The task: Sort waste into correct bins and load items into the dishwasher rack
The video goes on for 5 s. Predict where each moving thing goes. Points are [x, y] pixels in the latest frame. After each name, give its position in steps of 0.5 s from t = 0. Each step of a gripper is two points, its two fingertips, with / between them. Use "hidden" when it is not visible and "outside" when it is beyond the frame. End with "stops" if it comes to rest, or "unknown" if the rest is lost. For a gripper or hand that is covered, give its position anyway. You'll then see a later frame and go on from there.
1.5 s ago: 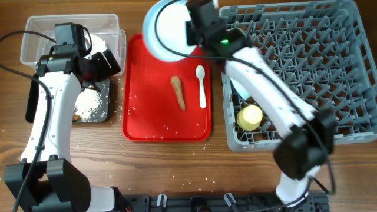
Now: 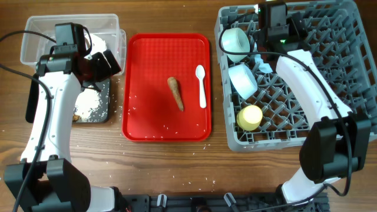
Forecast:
brown carrot: [176, 93] [176, 93] [176, 93] [144, 96] [105, 101] [82, 104] stops
white plastic spoon: [201, 85] [201, 85] [201, 85] [201, 85] [201, 85] [201, 85] [201, 85] [201, 85] [201, 84] [216, 87] [242, 93]
robot's left gripper: [89, 80]/[116, 66] [92, 82]/[118, 68] [164, 77]/[191, 74] [177, 91]/[183, 90] [90, 76]/[93, 73] [79, 110]/[83, 100] [90, 93]/[111, 78] [107, 83]/[133, 72] stops
robot's right gripper: [271, 35]/[299, 22] [277, 34]/[318, 35] [266, 45]/[302, 48] [265, 49]/[301, 52] [230, 49]/[259, 47] [182, 68]/[208, 56] [181, 65]/[205, 59] [189, 76]/[206, 72] [198, 81]/[200, 80] [204, 67]/[205, 67] [285, 93]/[285, 93]

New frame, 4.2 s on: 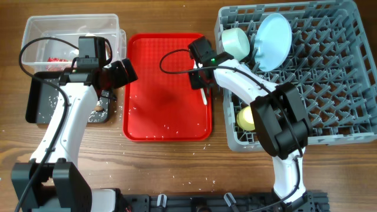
white plastic spoon: [200, 83] [227, 90] [253, 96] [279, 102] stops
robot's left gripper: [107, 83]/[133, 72] [107, 83]/[133, 72] [107, 83]/[133, 72] [107, 83]/[133, 72] [107, 83]/[133, 72] [107, 83]/[133, 72] [107, 83]/[133, 72] [96, 66]/[126, 57] [95, 109]/[123, 106] [93, 110]/[122, 106] [97, 114]/[124, 110]
robot's right gripper: [199, 81]/[199, 81] [275, 61]/[276, 61] [282, 89]/[287, 102] [287, 99]/[321, 107] [286, 101]/[320, 104] [273, 106]/[302, 107] stops

